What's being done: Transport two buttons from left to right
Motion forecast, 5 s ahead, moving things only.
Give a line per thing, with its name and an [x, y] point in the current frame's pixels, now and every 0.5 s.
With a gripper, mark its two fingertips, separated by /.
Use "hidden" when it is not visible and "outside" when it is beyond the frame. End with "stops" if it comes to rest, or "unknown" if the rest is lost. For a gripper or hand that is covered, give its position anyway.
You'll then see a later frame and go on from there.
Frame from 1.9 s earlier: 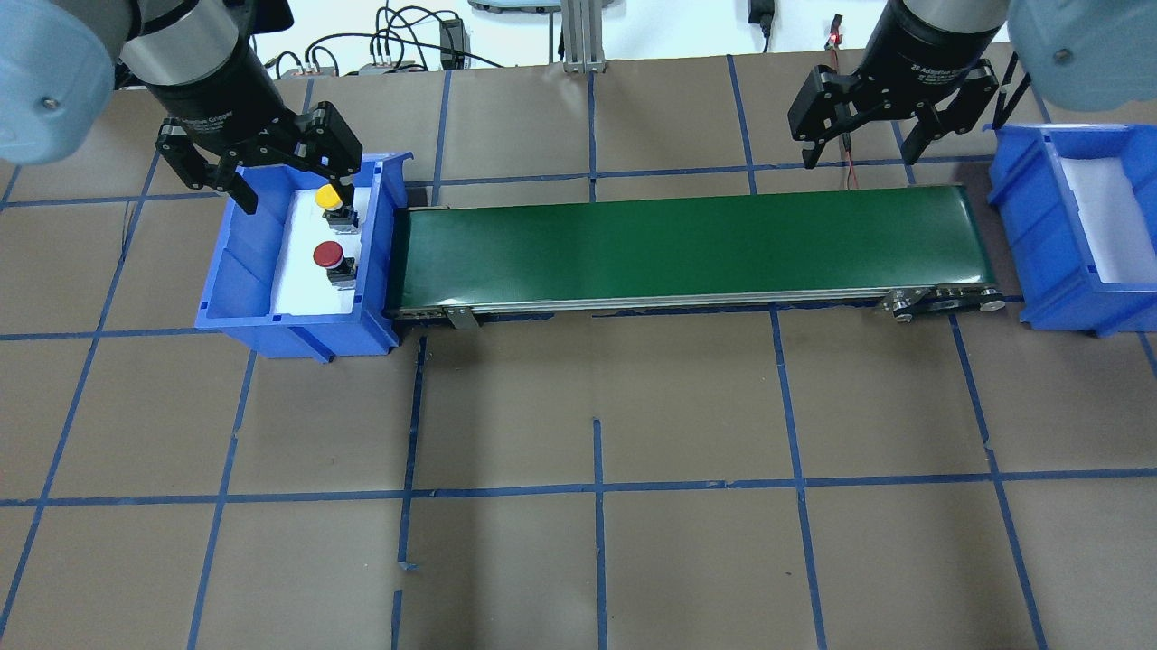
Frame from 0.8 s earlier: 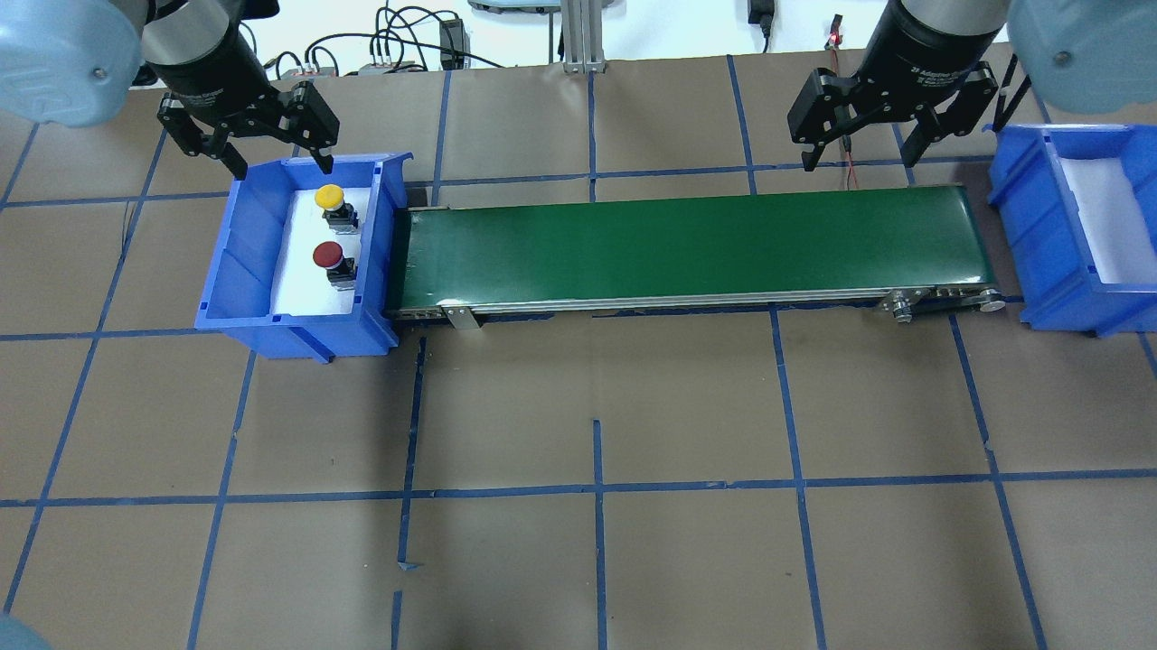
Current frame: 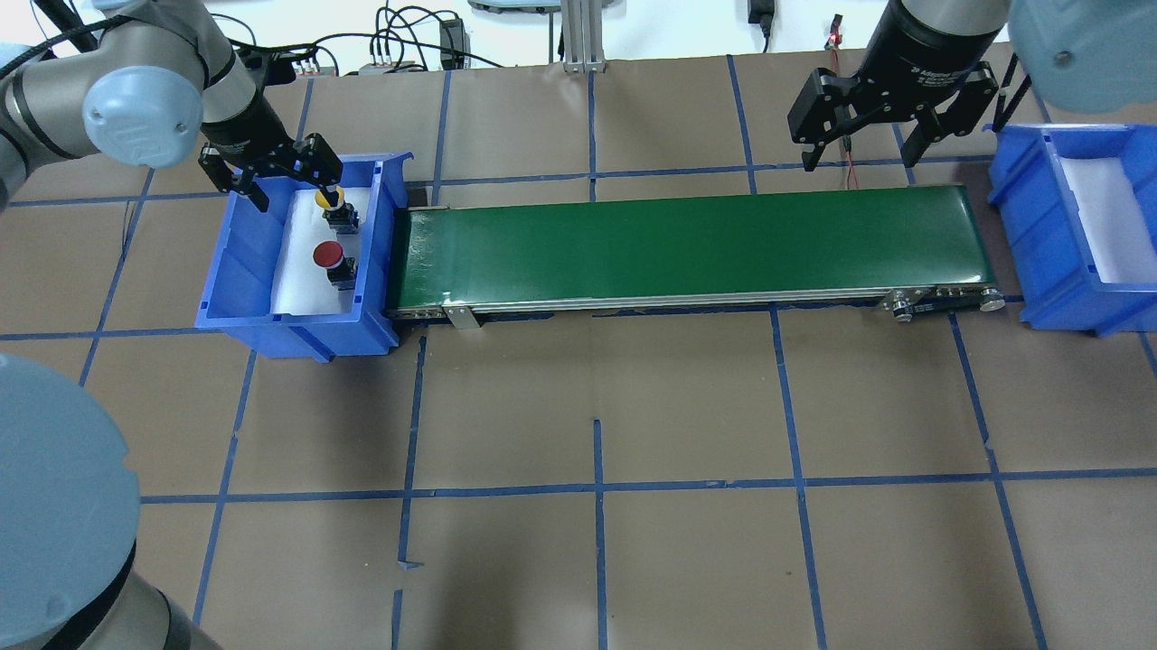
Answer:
red push button: [334, 264] [334, 264] [334, 264] [338, 264] [333, 260] [304, 231] [332, 184] [379, 180] [426, 202] [456, 215] [464, 220]
robot's left gripper: [268, 206]/[332, 201] [281, 235]/[342, 227] [288, 258]/[350, 247] [311, 267]/[359, 253] [321, 262]/[345, 255] [291, 238]/[317, 232] [306, 173]/[335, 169] [384, 175]/[412, 173] [433, 200]/[459, 198] [439, 221]/[464, 218] [419, 211]/[480, 201]

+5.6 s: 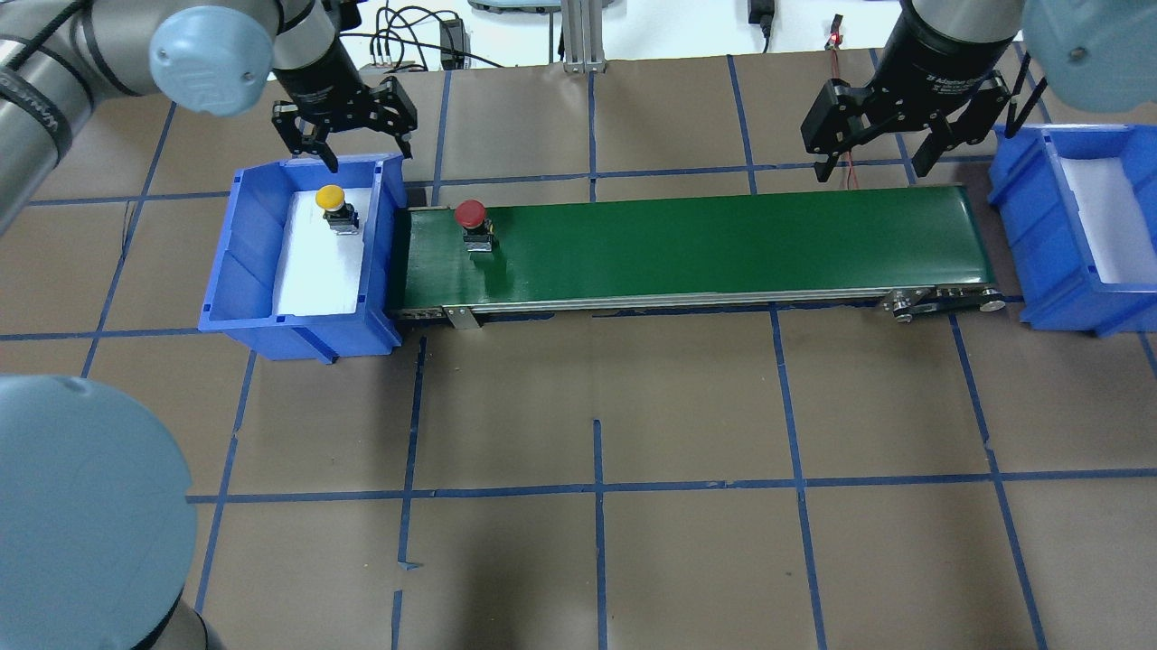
red push button: [475, 226] [486, 224] [495, 224] [507, 224] [516, 224] [526, 223] [537, 222] [547, 222] [555, 222] [566, 221] [578, 220]
yellow push button: [336, 208] [336, 208] [336, 208] [336, 208] [336, 208] [335, 207] [330, 200] [318, 181] [327, 172] [388, 193] [449, 214]
robot's left gripper: [336, 165]/[403, 151] [265, 180]/[328, 170] [279, 202]/[339, 193] [290, 202]/[345, 195] [293, 203]/[348, 197] [312, 211]/[352, 206] [322, 205]/[343, 202] [303, 182]/[326, 180] [320, 173]/[347, 171] [428, 202]/[452, 200] [451, 222]/[474, 221]
robot's right gripper: [823, 175]/[913, 171] [825, 175]/[915, 170] [825, 176]/[916, 171] [825, 175]/[915, 170] [824, 175]/[914, 170] [825, 176]/[915, 170] [846, 171]/[936, 159] [926, 180]/[1005, 148] [923, 204]/[962, 157] [927, 217]/[928, 157] [922, 232]/[915, 171]

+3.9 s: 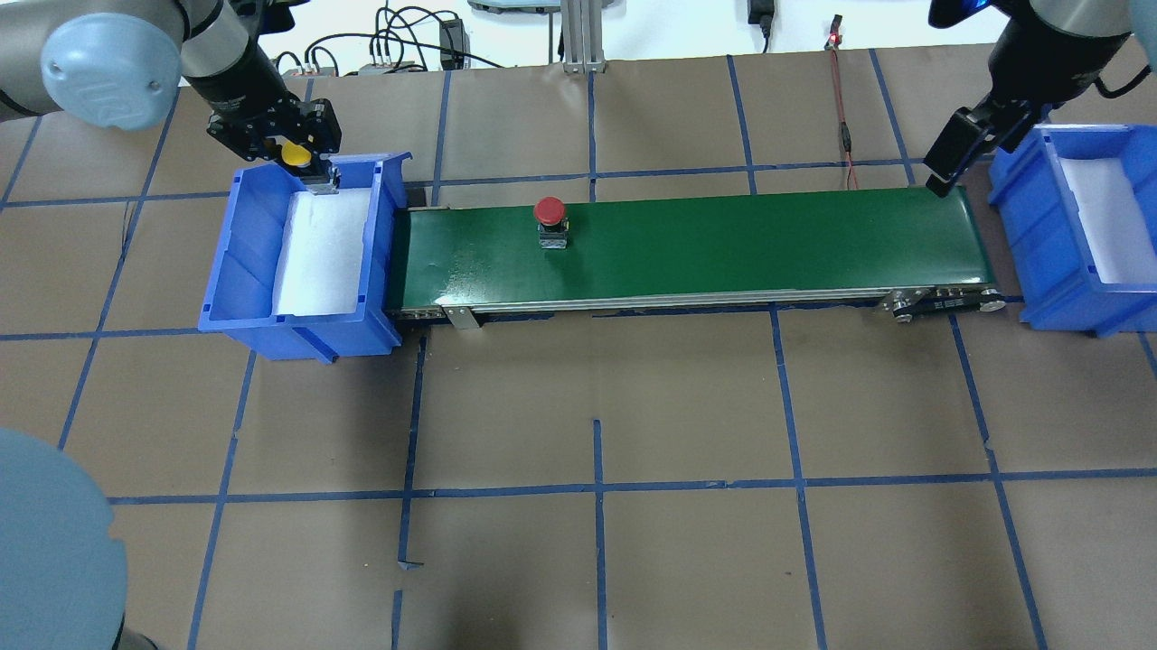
red push button: [551, 222] [563, 221] [575, 221] [585, 220] [595, 220] [606, 220] [614, 220] [621, 220] [632, 219] [646, 218] [656, 218]
yellow push button: [309, 166] [370, 187] [432, 208] [464, 220] [471, 223] [481, 224] [489, 224] [497, 223] [509, 222] [522, 222] [531, 222]
robot's left gripper: [305, 170]/[330, 168] [403, 192]/[429, 191] [449, 220]/[473, 219] [447, 224]/[477, 222] [417, 196]/[483, 192] [330, 160]/[403, 155] [217, 157]/[305, 151] [215, 183]/[307, 174] [212, 197]/[306, 196] [222, 194]/[314, 192] [224, 196]/[316, 191]
robot's right gripper: [930, 196]/[982, 153] [927, 211]/[936, 154] [923, 230]/[916, 169] stops

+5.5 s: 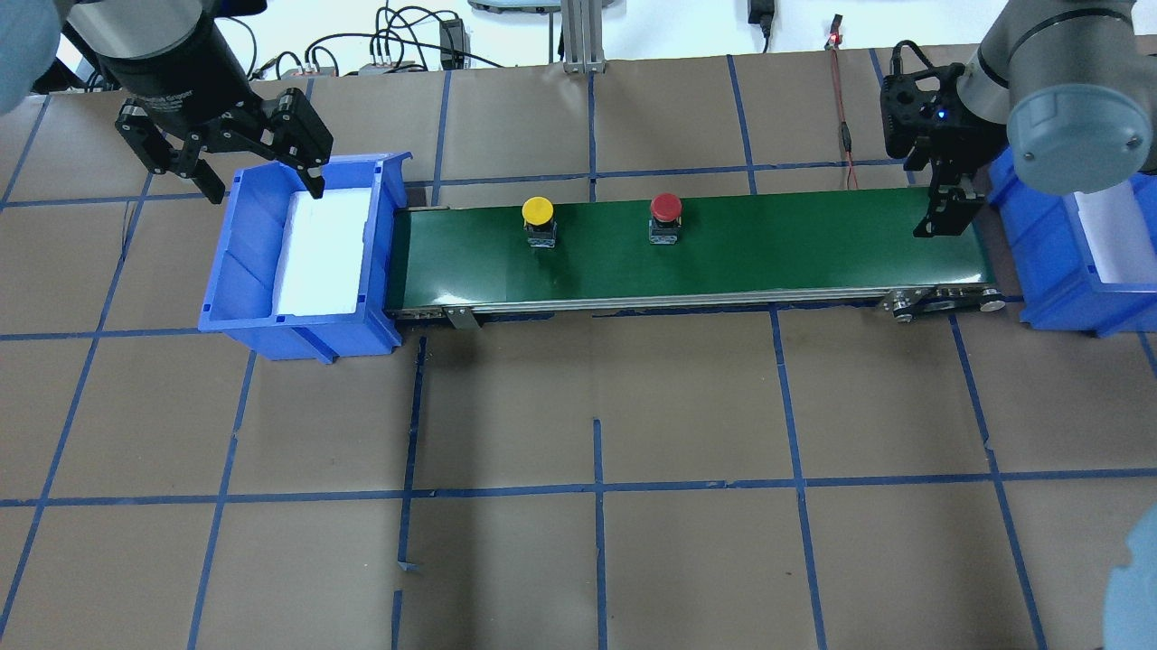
red push button: [665, 218] [675, 217] [686, 217] [696, 217] [706, 216] [716, 215] [726, 215] [736, 214] [746, 213] [756, 213] [766, 213]
yellow push button: [539, 222] [550, 220] [559, 220] [569, 220] [579, 220] [590, 220] [599, 220] [609, 218] [619, 218] [629, 218] [638, 217]
robot's right gripper: [921, 232]/[912, 171] [918, 232]/[906, 171] [910, 227]/[893, 167] [911, 224]/[894, 164] [910, 224]/[895, 164] [912, 222]/[896, 162] [912, 221]/[896, 160] [912, 220]/[897, 160] [913, 218]/[898, 157] stops

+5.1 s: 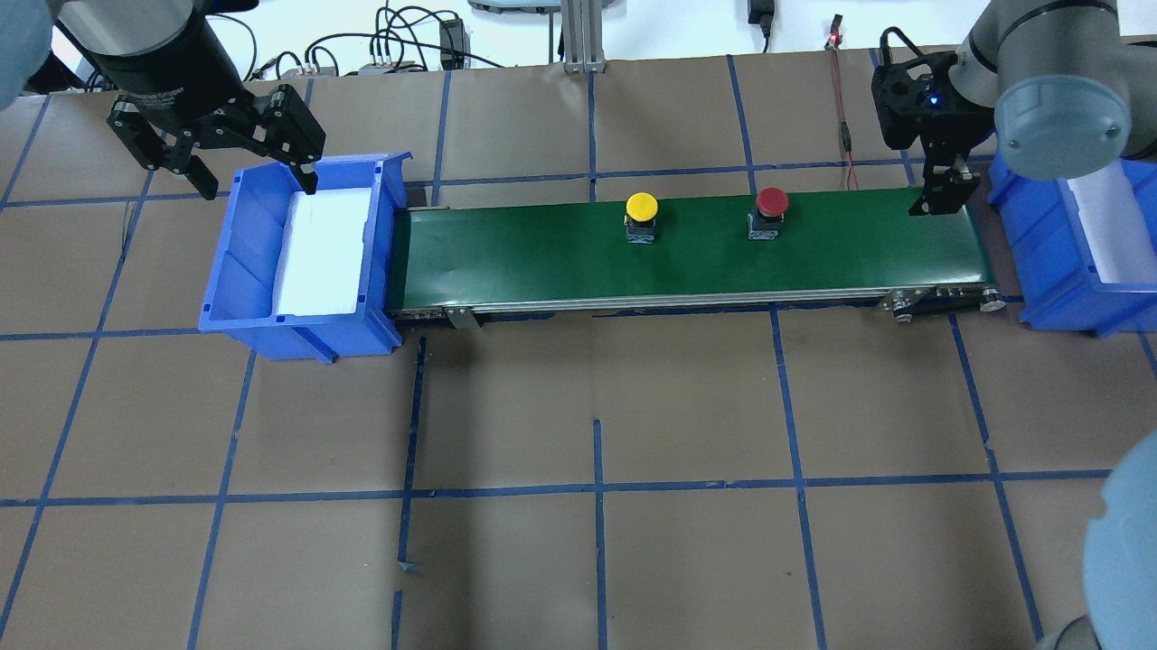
red push button: [768, 213] [779, 212] [790, 211] [801, 211] [810, 211] [821, 211] [832, 209] [843, 209] [853, 209] [864, 209] [935, 194]
yellow push button: [640, 217] [651, 217] [661, 217] [672, 217] [684, 215] [693, 215] [704, 215] [715, 215] [725, 214] [736, 213] [747, 213]
robot's right gripper: [916, 210]/[900, 150] [923, 211]/[903, 152] [923, 216]/[903, 157] [916, 223]/[898, 165] [913, 226]/[897, 168] [899, 235]/[887, 178] [865, 232]/[852, 174] [860, 235]/[847, 178] [860, 239]/[846, 183] [876, 230]/[867, 192] [889, 207]/[884, 183]

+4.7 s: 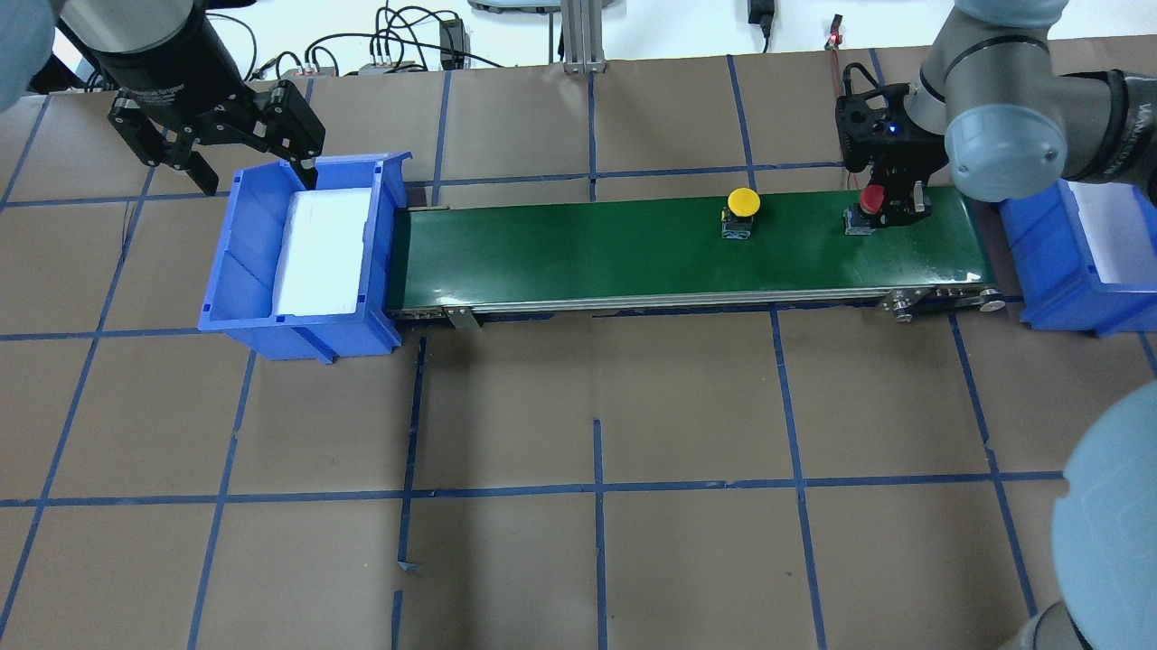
red push button: [868, 209] [974, 185] [1079, 160] [1143, 167] [1145, 197] [1125, 215] stops
yellow push button: [739, 213] [751, 212] [763, 212] [774, 211] [785, 211] [795, 209] [807, 209] [818, 209] [828, 208] [839, 208] [847, 206]
robot's right gripper: [879, 225]/[872, 196] [909, 188]/[904, 164] [1065, 157]/[1061, 129] outside outside [1133, 229]/[1130, 206] [1151, 234]/[1144, 182] [1108, 184]/[1092, 121] [988, 186]/[972, 126] [917, 210]/[902, 151] [906, 228]/[890, 170]

